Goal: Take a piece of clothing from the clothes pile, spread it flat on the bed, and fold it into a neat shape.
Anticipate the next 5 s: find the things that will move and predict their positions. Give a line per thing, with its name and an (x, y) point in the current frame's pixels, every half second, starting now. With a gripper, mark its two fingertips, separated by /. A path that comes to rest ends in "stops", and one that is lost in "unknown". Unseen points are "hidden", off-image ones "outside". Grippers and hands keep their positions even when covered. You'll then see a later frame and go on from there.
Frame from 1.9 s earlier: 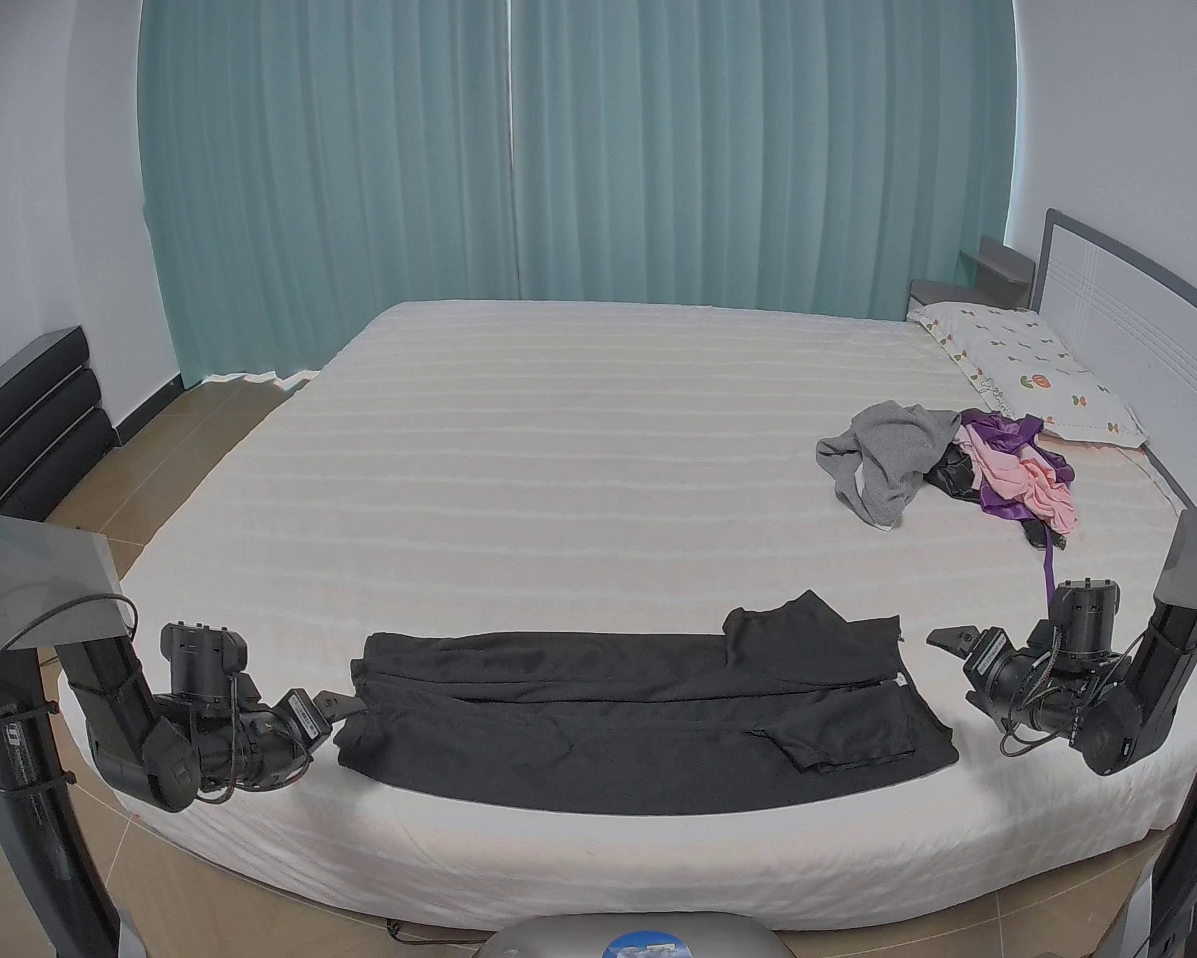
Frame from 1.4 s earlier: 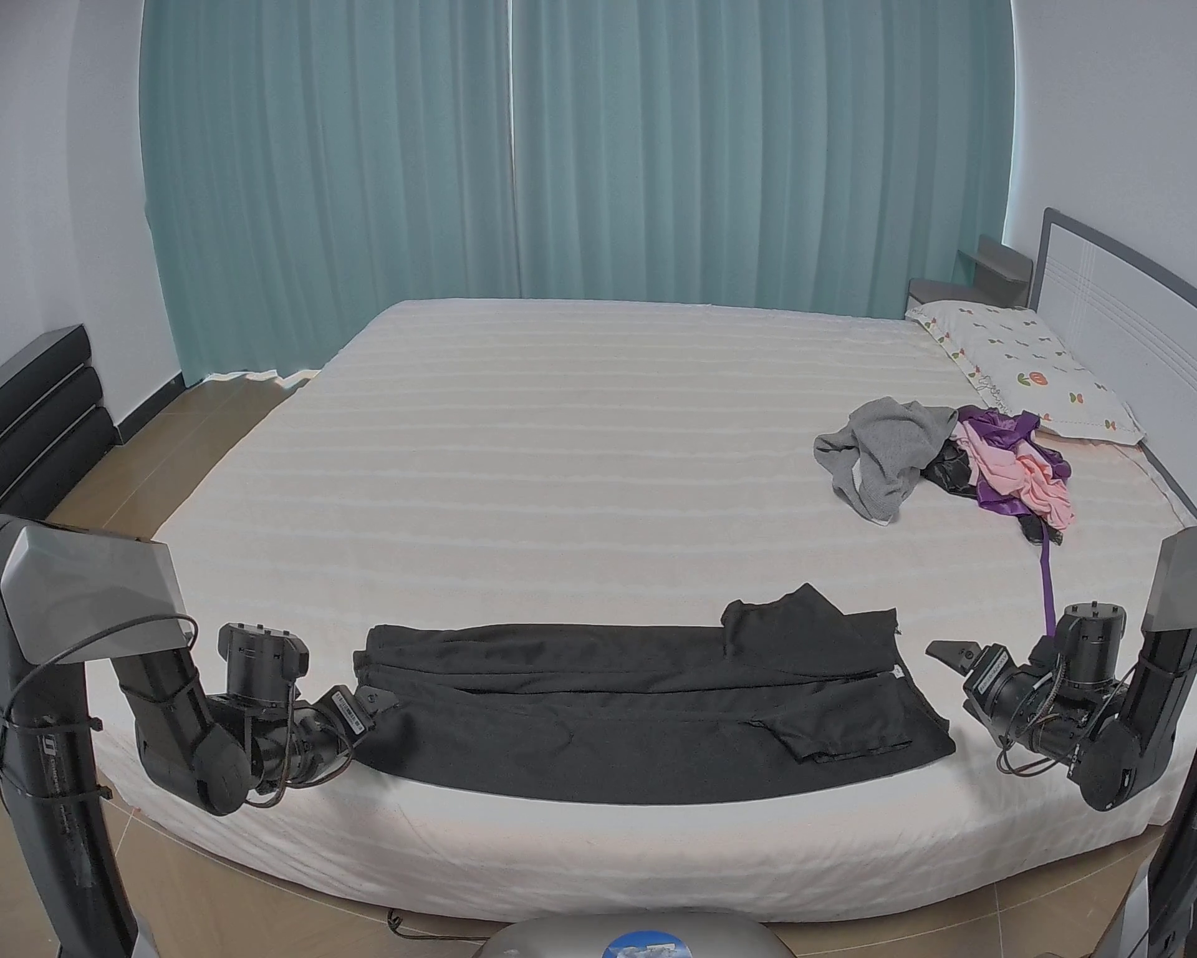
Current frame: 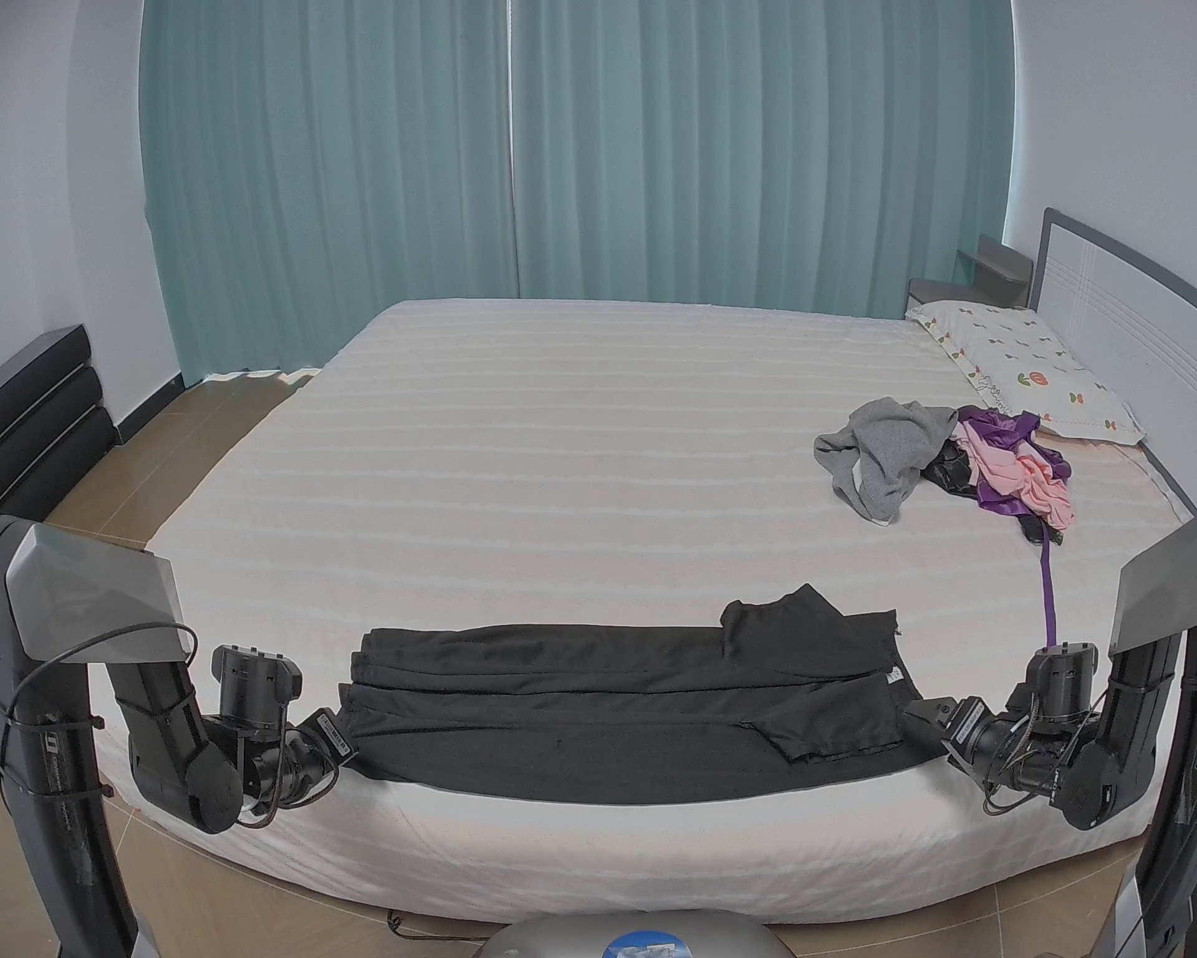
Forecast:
robot's left gripper: (337, 749)/(340, 747) (338, 747)/(341, 745) (332, 734)/(335, 732) (320, 742)/(323, 739) (318, 755)/(321, 753) (289, 767)/(354, 731) (303, 735)/(358, 692) (331, 698)/(388, 662) (329, 708)/(390, 690) (352, 702)/(369, 697) (343, 693)/(346, 692)
robot's right gripper: (911, 710)/(952, 757) (923, 730)/(930, 738) (940, 731)/(942, 734) (951, 738)/(954, 741) (947, 770)/(950, 772) (933, 729)/(981, 762) (955, 683)/(996, 719) (931, 676)/(973, 709) (915, 668)/(954, 700) (912, 674)/(952, 706) (907, 679)/(946, 710)

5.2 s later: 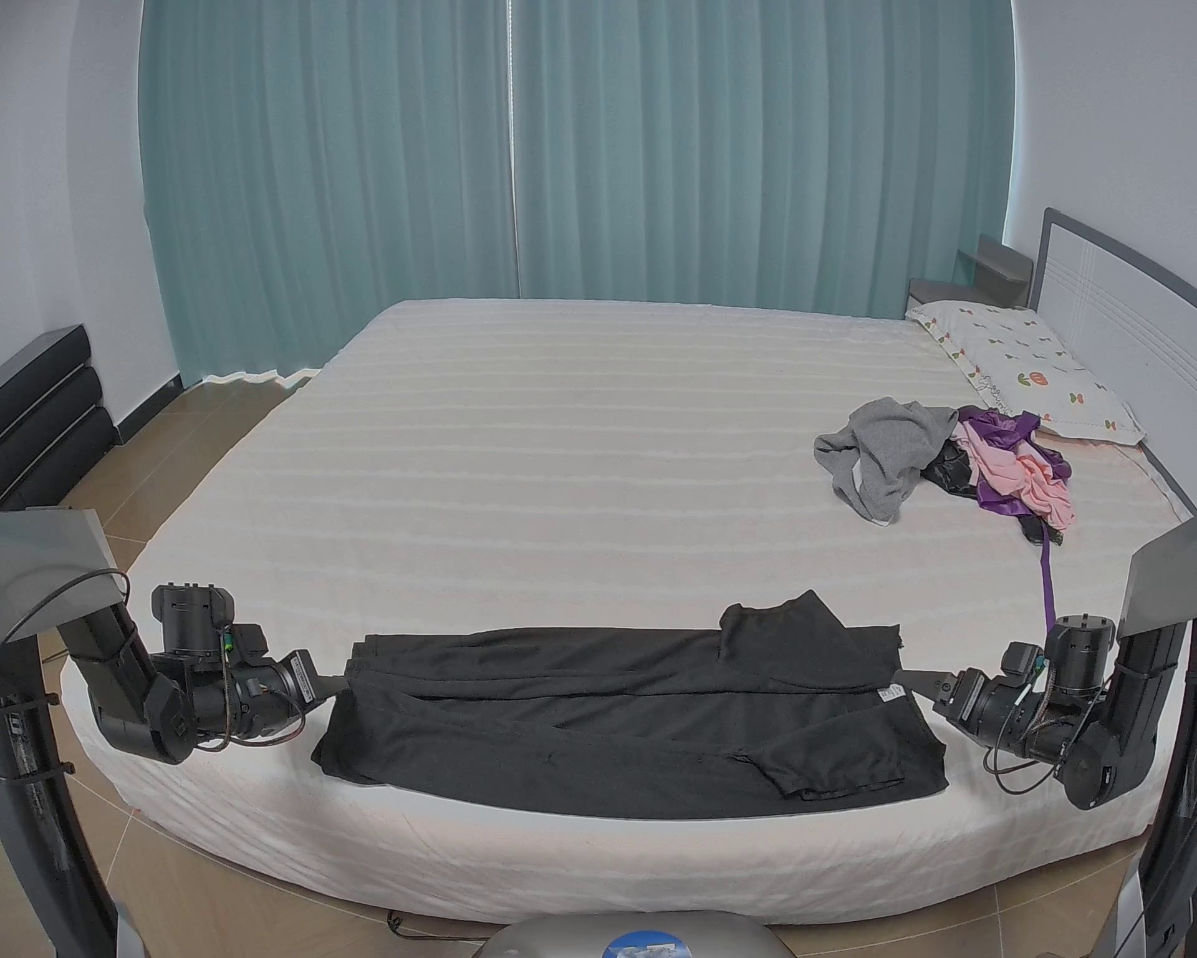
robot's left gripper: (344, 688)/(346, 686) (342, 677)/(345, 674) (343, 676)/(345, 674) (342, 675)/(345, 673) (337, 679)/(340, 677) (331, 682)/(333, 679) (305, 680)/(308, 677) (305, 714)/(309, 711) (307, 707)/(310, 705) (321, 689)/(324, 687) (333, 698)/(337, 695)
robot's right gripper: (897, 677)/(936, 707) (864, 688)/(904, 705) (856, 697)/(896, 711) (869, 712)/(876, 714) (901, 694)/(903, 695) (911, 693)/(913, 694) (911, 709)/(913, 710) (928, 712)/(930, 712) (930, 713)/(932, 713) (910, 705)/(912, 705) (902, 705)/(905, 704)

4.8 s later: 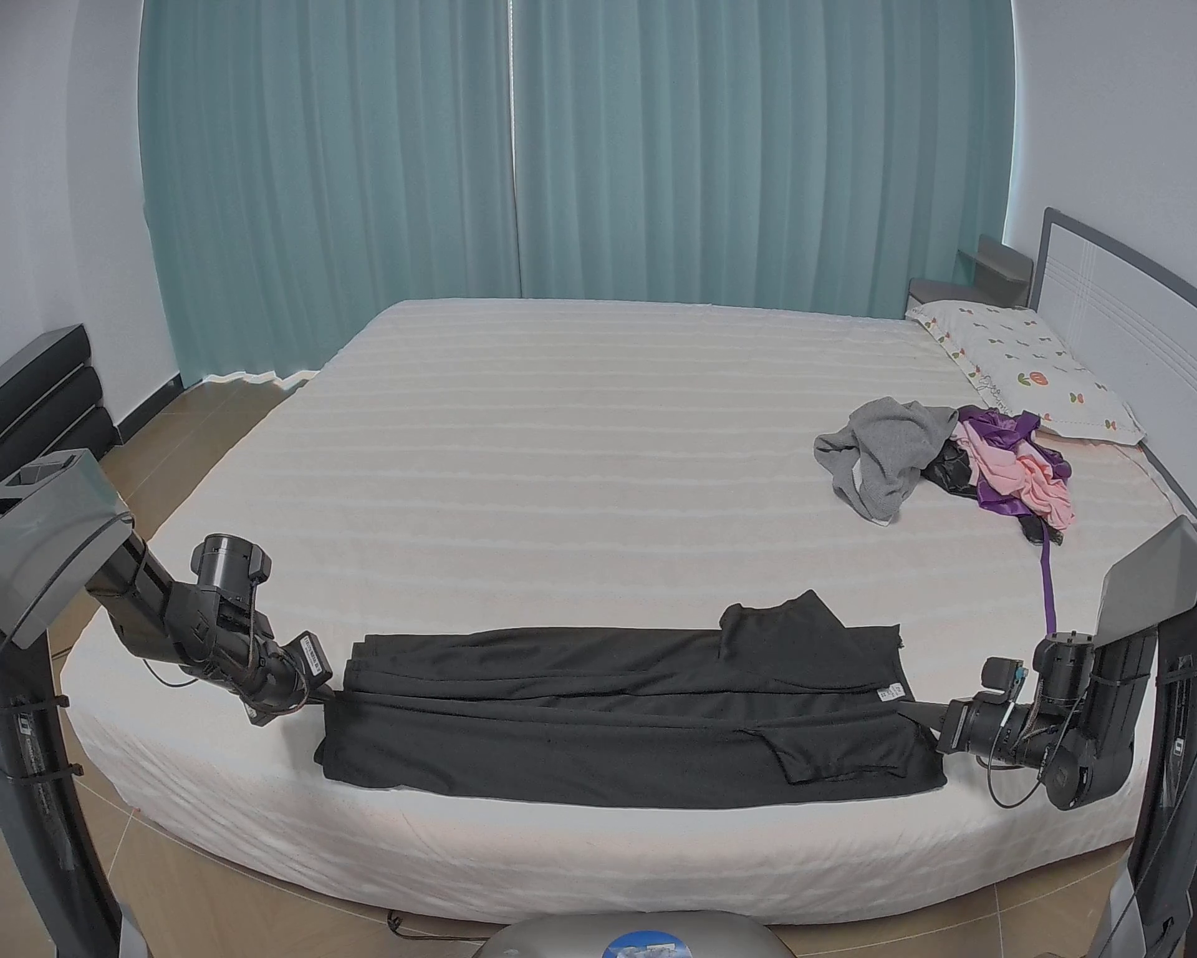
black short-sleeved garment: (641, 713) (641, 713) (641, 713) (641, 713) (643, 736) (643, 762) stops
robot's left gripper: (327, 699)/(330, 697) (336, 687)/(340, 685) (334, 698)/(350, 686) (313, 710)/(367, 660) (311, 703)/(362, 649) (320, 702)/(373, 651) (351, 671)/(404, 634) (350, 681)/(407, 653) (378, 679)/(383, 677) (358, 639)/(361, 636) (341, 653)/(376, 625)
robot's right gripper: (902, 707)/(905, 706) (900, 700)/(902, 700) (896, 705)/(903, 705) (889, 678)/(926, 694) (896, 654)/(932, 677) (894, 656)/(930, 679) (891, 658)/(927, 681) stops

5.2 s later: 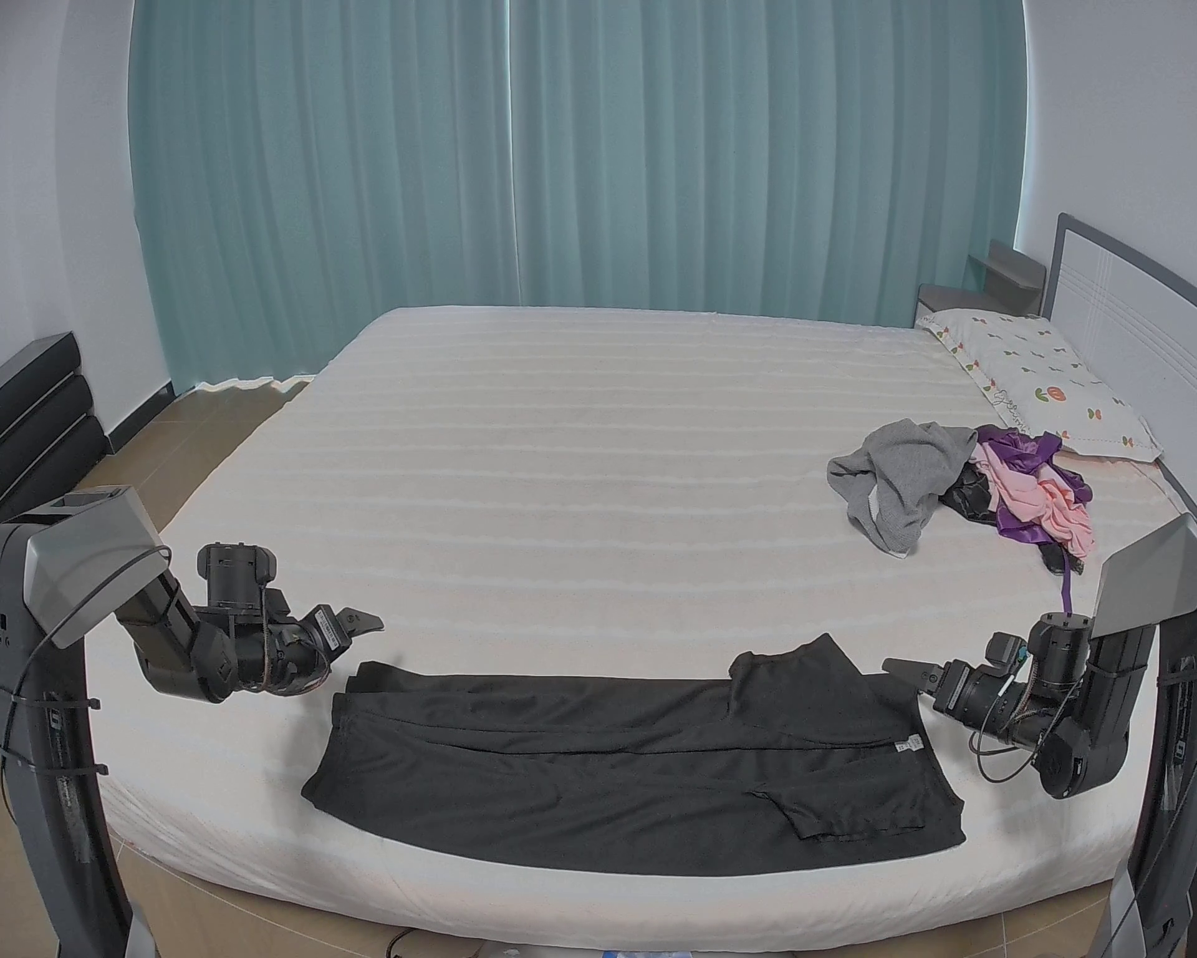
black short-sleeved garment: (643, 765) (643, 765) (643, 765) (642, 764) (641, 763) (641, 763) (641, 763) (639, 755) (631, 727) (629, 713) (629, 723)
robot's left gripper: (329, 668)/(379, 626) (320, 709)/(377, 667) (337, 684)/(340, 681) (330, 660)/(333, 658) (328, 651)/(332, 648) (329, 650)/(332, 648) (329, 650)/(333, 648) (328, 639)/(331, 637) (331, 571)/(334, 568) (329, 549)/(332, 546) (323, 571)/(325, 568)
robot's right gripper: (887, 664)/(924, 687) (888, 664)/(925, 687) (885, 665)/(923, 688) (864, 667)/(908, 696) (864, 663)/(913, 707) (865, 685)/(917, 728) (866, 704)/(894, 726) (894, 678)/(897, 681) (891, 584)/(894, 588) (891, 586)/(894, 590) (889, 608)/(893, 611)

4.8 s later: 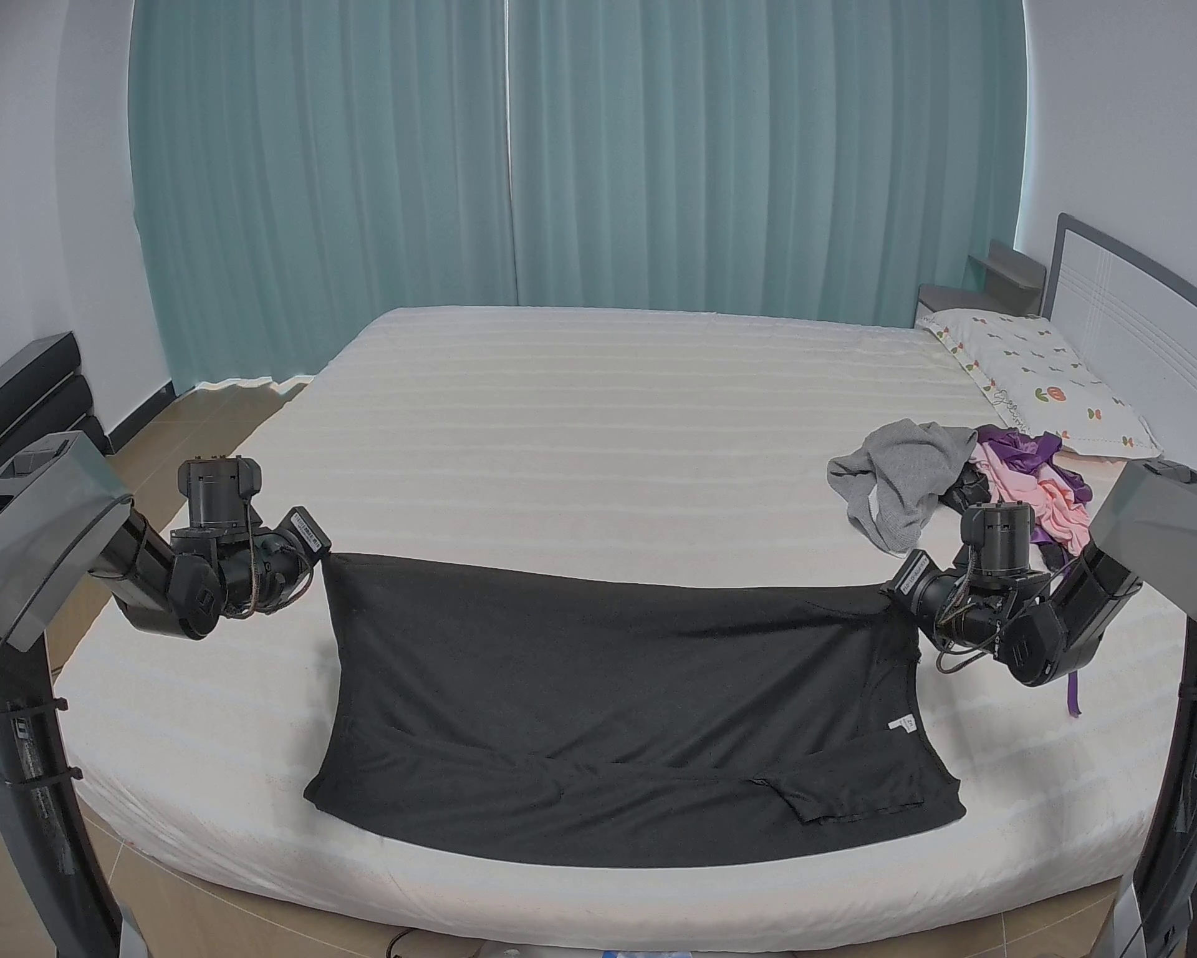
black short-sleeved garment: (627, 713) (632, 739) (639, 757) stops
robot's left gripper: (321, 554)/(324, 551) (320, 606)/(323, 603) (322, 657)/(326, 654) (304, 715)/(355, 676) (306, 662)/(356, 612) (322, 663)/(371, 614) (337, 670)/(391, 629) (371, 664)/(378, 660) (346, 650)/(349, 647) (343, 649)/(346, 645) (320, 671)/(369, 626)
robot's right gripper: (889, 590)/(892, 593) (893, 634)/(896, 637) (893, 672)/(896, 674) (881, 699)/(904, 714) (895, 643)/(938, 684) (883, 645)/(920, 680) (906, 672)/(908, 674) (909, 671)/(912, 673) (915, 671)/(917, 672) (918, 672)/(920, 674) (899, 633)/(940, 672)

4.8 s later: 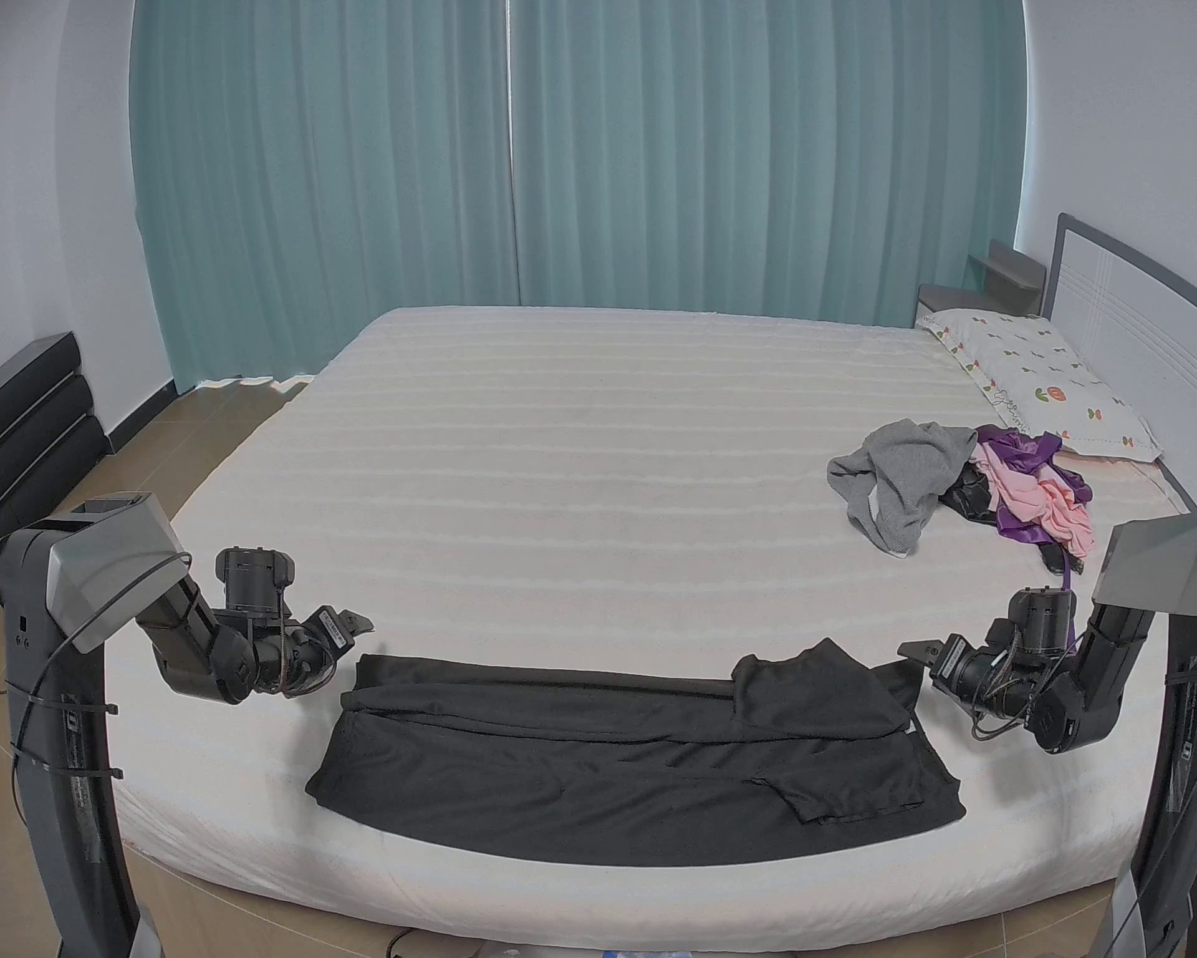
black short-sleeved garment: (643, 760) (643, 760) (643, 760) (643, 760) (643, 760) (643, 760) (643, 757) (643, 746) (641, 732) stops
robot's left gripper: (322, 669)/(369, 629) (319, 672)/(367, 624) (319, 672)/(366, 624) (319, 672)/(366, 624) (318, 672)/(366, 624) (316, 676)/(363, 625) (314, 684)/(358, 629) (317, 709)/(368, 663) (303, 764)/(360, 721) (311, 757)/(364, 717) (322, 753)/(326, 751)
robot's right gripper: (903, 652)/(935, 683) (869, 637)/(911, 670) (852, 681)/(895, 701) (890, 700)/(892, 701) (904, 720)/(906, 721) (896, 733)/(914, 737) (901, 678)/(950, 701) (925, 669)/(963, 715) (919, 699)/(957, 744) stops

